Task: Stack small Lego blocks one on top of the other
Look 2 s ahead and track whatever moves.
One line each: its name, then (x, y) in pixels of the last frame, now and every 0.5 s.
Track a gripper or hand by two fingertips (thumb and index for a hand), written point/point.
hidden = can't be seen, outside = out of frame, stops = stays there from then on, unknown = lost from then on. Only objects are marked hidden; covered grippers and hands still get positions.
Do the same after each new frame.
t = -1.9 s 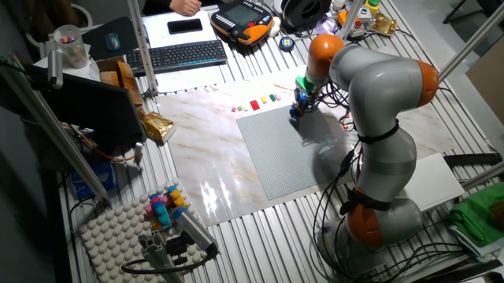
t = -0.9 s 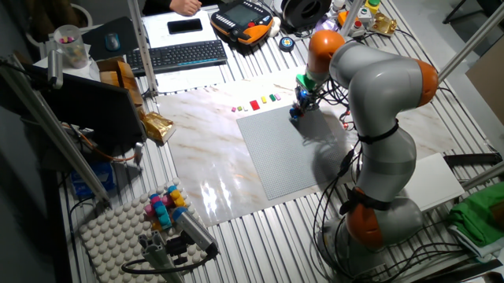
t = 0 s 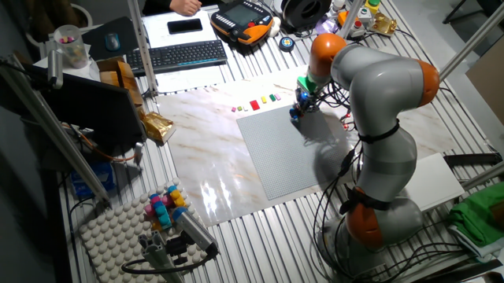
robot gripper: (300, 114)/(305, 112) (297, 109)/(302, 108) (293, 103)/(301, 101) (287, 101)/(302, 97) (283, 101)/(299, 97)
human hand: (200, 5)/(195, 12) (200, 5)/(195, 12) (200, 5)/(195, 12) (199, 5)/(194, 12) (208, 35)/(209, 45)

